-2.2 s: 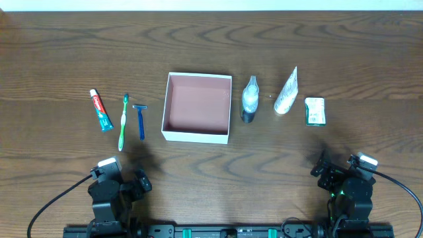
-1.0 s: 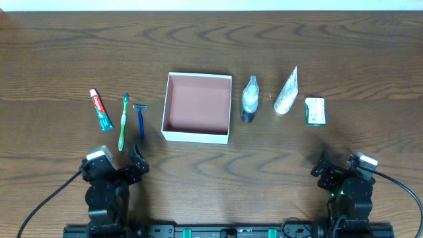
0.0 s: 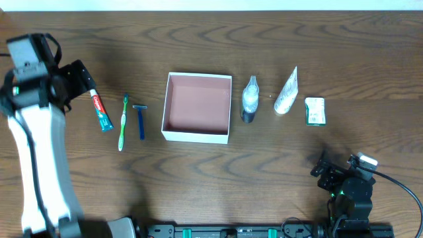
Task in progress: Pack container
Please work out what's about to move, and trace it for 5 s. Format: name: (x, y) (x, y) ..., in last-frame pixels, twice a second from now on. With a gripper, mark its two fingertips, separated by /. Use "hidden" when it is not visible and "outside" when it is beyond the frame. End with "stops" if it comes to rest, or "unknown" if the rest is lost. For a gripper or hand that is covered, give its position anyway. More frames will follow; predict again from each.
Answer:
Colgate toothpaste tube: (102, 110) (102, 110) (102, 110) (102, 110) (96, 113) (118, 111) (146, 108) (174, 105) (181, 108) (181, 112) (180, 112)
left gripper: (65, 71)/(86, 69) (76, 87)/(96, 83) (88, 103)/(105, 97) (92, 106)/(105, 101) (91, 106)/(100, 104) (114, 103)/(121, 103) (142, 100)/(150, 101) (170, 97)/(178, 98) (177, 101)/(185, 102) (168, 95)/(182, 97) (121, 97)/(136, 97)

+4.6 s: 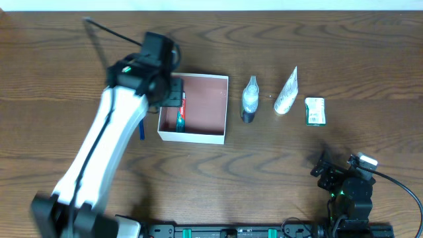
green toothbrush: hidden (123, 122) (123, 122) (120, 123) (134, 118) (159, 110) (179, 105) (177, 109) stops
left gripper: (163, 91)/(180, 93) (110, 98)/(126, 98) (116, 110)/(130, 111) (115, 114)/(124, 114) (131, 111)/(136, 112) (156, 105)/(162, 106) (177, 101)/(183, 102) (174, 101)/(183, 103) (158, 91)/(173, 93) (130, 108)/(144, 109) (134, 116)/(146, 116)

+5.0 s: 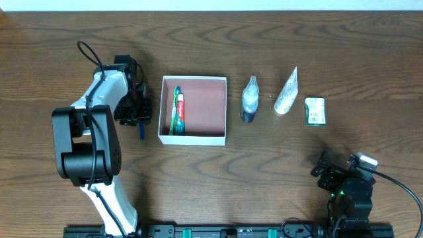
blue razor: (140, 121) (141, 123) (152, 89) (182, 108) (188, 108) stops
left gripper: (134, 116)/(146, 116) (138, 118)/(143, 118) (149, 87)/(155, 87) (180, 101)/(186, 102) (180, 101)/(190, 103) (125, 87)/(134, 100) (95, 87)/(104, 106) (90, 89)/(99, 108) stops
right gripper: (324, 151)/(352, 157) (324, 151)/(352, 157) (324, 151)/(352, 157) (324, 151)/(352, 157) (324, 151)/(352, 157) (324, 151)/(352, 157) (324, 151)/(352, 157) (316, 135)/(344, 142) (310, 121)/(339, 127) (307, 108)/(335, 113) (305, 99)/(333, 102)

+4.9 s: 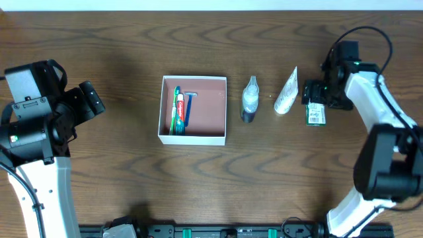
green and white soap packet: (315, 111) (320, 112) (322, 106) (292, 76) (205, 71) (193, 84) (181, 97) (176, 110) (173, 116) stops
right gripper: (304, 99)/(332, 101) (310, 102)/(334, 105) (313, 100)/(333, 104) (281, 82)/(303, 84) (195, 78)/(216, 75) (184, 88)/(203, 86) (172, 98)/(190, 97) (165, 106)/(186, 105) (189, 83)/(211, 89) (258, 58)/(278, 66) (286, 76)/(302, 79)

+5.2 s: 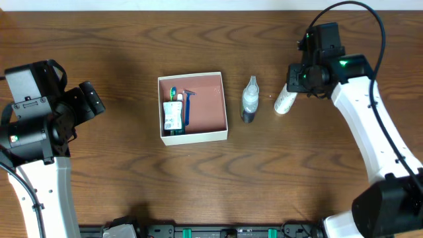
white lotion tube: (288, 93) (300, 71) (239, 78) (205, 81) (209, 81) stops
right gripper: (288, 81)/(299, 85) (298, 67)/(309, 71) (238, 75)/(249, 77) (202, 80)/(213, 80) (204, 81)/(215, 80) (209, 79)/(227, 77) (242, 72)/(263, 69) (257, 72)/(280, 69) (248, 84)/(270, 81) (240, 93)/(262, 92) (241, 94)/(259, 94)

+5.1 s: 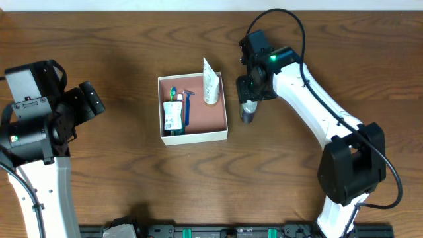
green and white soap packet: (173, 116) (173, 116) (173, 116) (173, 116) (173, 119) (174, 128) stops
clear bottle with dark liquid: (250, 100) (251, 99) (241, 91) (221, 105) (210, 114) (209, 106) (217, 113) (216, 114) stops
right gripper: (241, 95)/(258, 95) (243, 93)/(260, 93) (234, 90)/(252, 89) (212, 102)/(230, 99) (199, 106)/(217, 104) (200, 105)/(217, 102) (206, 114)/(225, 108) (203, 114)/(226, 107) (227, 96)/(248, 86) (299, 71)/(305, 47) (297, 86)/(302, 59)

